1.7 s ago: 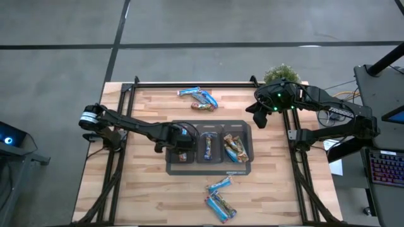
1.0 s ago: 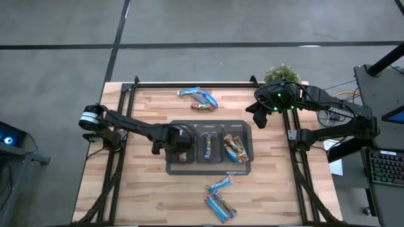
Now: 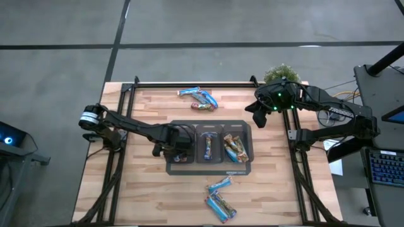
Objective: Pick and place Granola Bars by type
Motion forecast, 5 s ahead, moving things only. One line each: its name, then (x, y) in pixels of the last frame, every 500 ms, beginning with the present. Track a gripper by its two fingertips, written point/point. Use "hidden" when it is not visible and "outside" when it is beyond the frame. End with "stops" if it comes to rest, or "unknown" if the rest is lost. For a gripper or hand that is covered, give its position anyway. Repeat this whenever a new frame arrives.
robot's left gripper: (177, 156)/(183, 156) (174, 152)/(181, 153) (177, 150)/(177, 150) (182, 137)/(182, 137) (183, 116)/(183, 116) (181, 114)/(181, 114) (172, 114)/(172, 114) (170, 112)/(170, 112) (169, 112)/(169, 112) (168, 111)/(168, 111) (162, 112)/(162, 112)
robot's right gripper: (245, 109)/(245, 109) (245, 109)/(245, 109) (245, 109)/(245, 109) (245, 109)/(245, 109) (244, 109)/(244, 109) (243, 110)/(243, 110) (236, 115)/(236, 115) (234, 112)/(234, 112) (235, 107)/(235, 107) (234, 103)/(234, 103) (230, 98)/(230, 98)

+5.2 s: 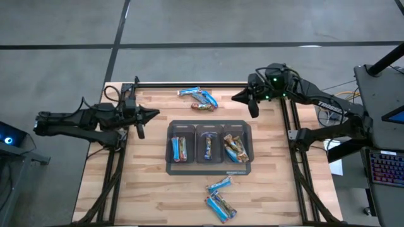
robot's right gripper: (232, 98)/(232, 98) (236, 97)/(236, 97) (236, 97)/(236, 97) (235, 108)/(235, 108) (236, 140)/(236, 140) (222, 157)/(222, 154) (225, 175)/(222, 163) (234, 182)/(229, 171) (229, 189)/(225, 179) stops

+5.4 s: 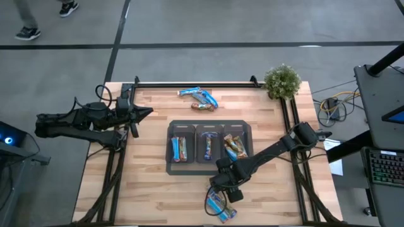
robot's right gripper: (225, 188)/(222, 179) (222, 188)/(220, 179) (220, 189)/(217, 180) (222, 188)/(219, 179) (224, 188)/(221, 179) (221, 192)/(218, 183) (218, 196)/(213, 187) (222, 204)/(217, 194) (223, 203)/(217, 194) (227, 199)/(222, 190) (227, 194)/(223, 184)

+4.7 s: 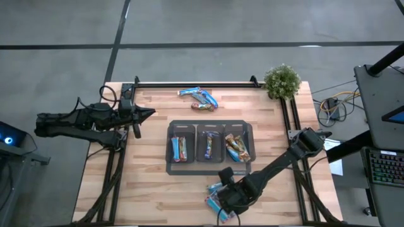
robot's right gripper: (227, 196)/(223, 187) (226, 193)/(223, 184) (223, 188)/(220, 178) (225, 189)/(222, 180) (226, 188)/(223, 179) (226, 189)/(223, 180) (225, 188)/(224, 182) (226, 187)/(224, 184) stops

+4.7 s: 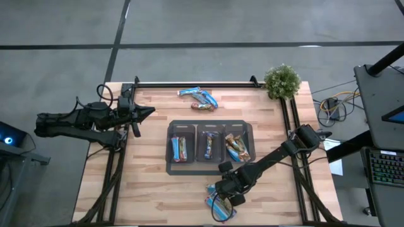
blue granola bar: (218, 185) (218, 186) (218, 181) (226, 160) (235, 151) (238, 145) (239, 143) stops
robot's right gripper: (225, 187)/(224, 185) (225, 188)/(224, 186) (224, 186)/(224, 184) (233, 165)/(234, 162) (239, 158)/(241, 157) (239, 147)/(241, 146) (242, 145)/(244, 145) (243, 147)/(245, 146) (239, 148)/(245, 147) (229, 145)/(233, 142) (224, 144)/(228, 141)

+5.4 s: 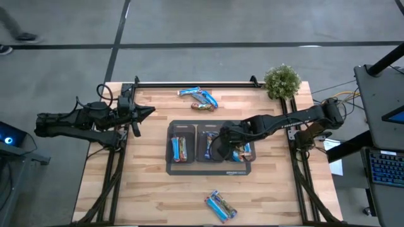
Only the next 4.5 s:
robot's left gripper: (160, 110)/(160, 110) (160, 110)/(160, 111) (160, 111)/(161, 114) (160, 112)/(161, 115) (162, 118)/(162, 118) (168, 123)/(168, 123) (169, 124)/(169, 124) (169, 124)/(169, 124) (169, 119)/(169, 119) (167, 108)/(168, 109)

